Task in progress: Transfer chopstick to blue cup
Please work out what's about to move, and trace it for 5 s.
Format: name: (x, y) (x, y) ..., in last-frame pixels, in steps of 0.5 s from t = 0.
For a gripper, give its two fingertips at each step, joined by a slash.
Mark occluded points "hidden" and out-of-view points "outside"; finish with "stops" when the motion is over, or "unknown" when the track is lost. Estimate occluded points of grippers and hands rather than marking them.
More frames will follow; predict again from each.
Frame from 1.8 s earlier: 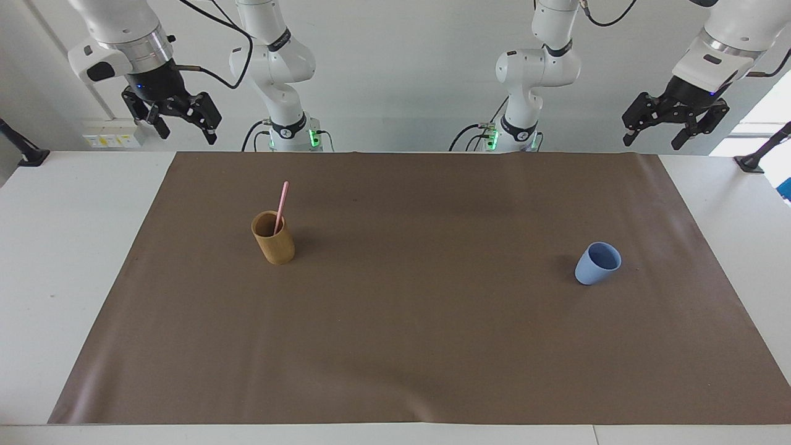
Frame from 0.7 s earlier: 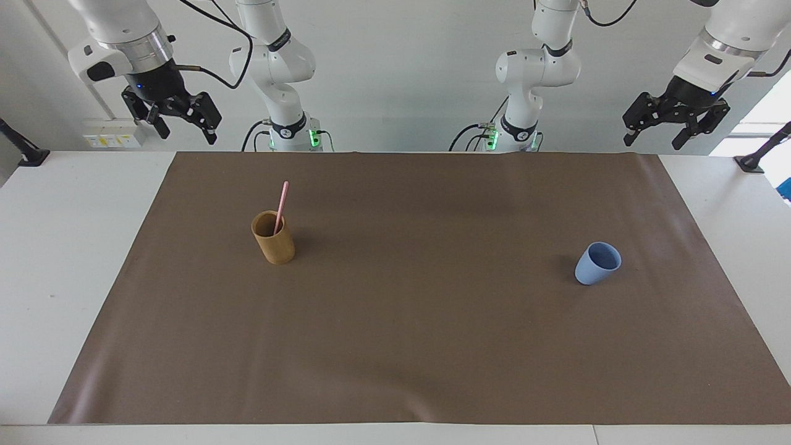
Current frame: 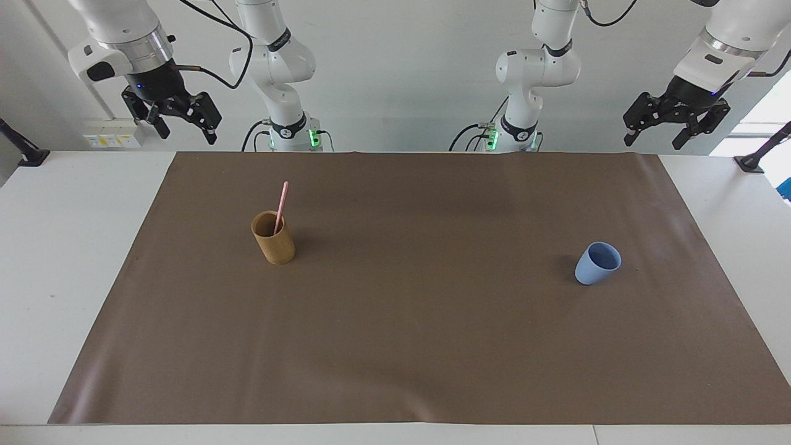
blue cup: (598, 263) (598, 263) (598, 263) (598, 263) (598, 263) (598, 263) (598, 263) (598, 263) (597, 262) (577, 255) (494, 246)
robot's left gripper: (631, 143)/(676, 146) (631, 143)/(676, 146) (631, 143)/(676, 146) (631, 143)/(677, 146) (634, 146)/(680, 149) (633, 187)/(676, 189) (622, 229)/(662, 231) (611, 256)/(643, 257) (610, 263)/(616, 263) (598, 257)/(600, 257) (511, 250)/(513, 250)

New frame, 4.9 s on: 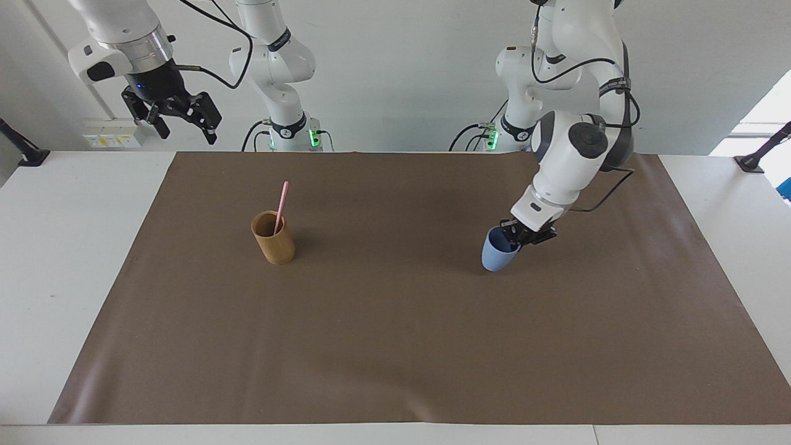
blue cup: (501, 248) (430, 225) (407, 224) stops
robot's left gripper: (521, 252)/(523, 252) (439, 224)/(440, 224) (416, 224)/(418, 224) (406, 222)/(431, 224) (459, 193)/(495, 199) (558, 176)/(602, 184) (609, 155)/(657, 159) (631, 151)/(680, 155) (619, 141)/(664, 145) stops
robot's right gripper: (168, 135)/(212, 141) (168, 135)/(212, 141) (168, 135)/(212, 141) (180, 156)/(221, 162) (223, 197)/(257, 207) (252, 203)/(280, 217) (272, 192)/(300, 203) (276, 184)/(305, 193) (277, 182)/(303, 191) (286, 187)/(289, 188) (285, 187)/(286, 188)

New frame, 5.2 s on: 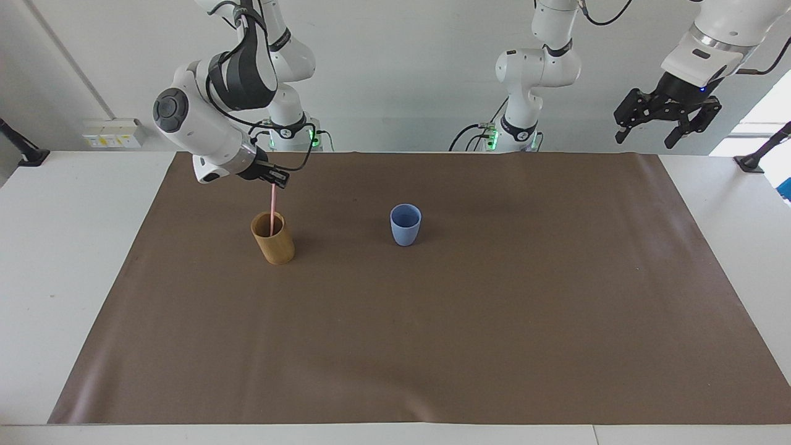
pink chopstick: (272, 219) (261, 190) (285, 162) (356, 168) (402, 182) (412, 190) (409, 194) (407, 202) (410, 206) stops
robot's right gripper: (283, 184)/(285, 185) (271, 150)/(273, 150) (290, 118)/(292, 118) (371, 122)/(373, 122) (422, 144)/(423, 145) (429, 151)/(430, 152) (425, 152)/(426, 153) (424, 165)/(425, 166) (421, 171)/(431, 177) (391, 167)/(420, 179) (304, 178)/(341, 186)

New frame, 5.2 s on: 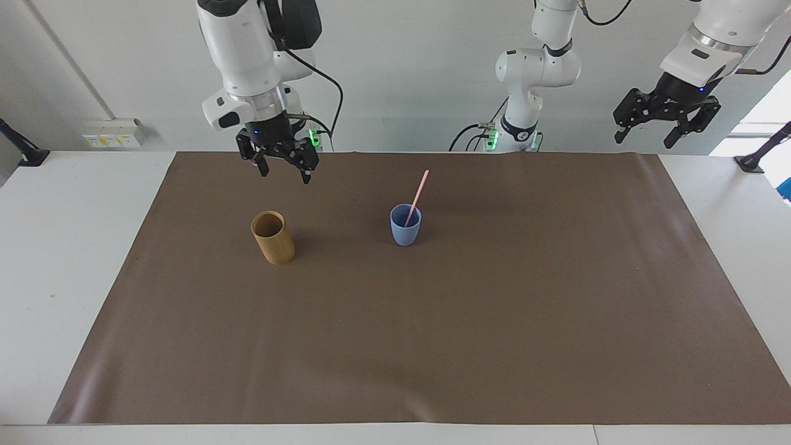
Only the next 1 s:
robot's right gripper: (272, 175)/(310, 181) (211, 160)/(252, 165) (196, 156)/(239, 159)

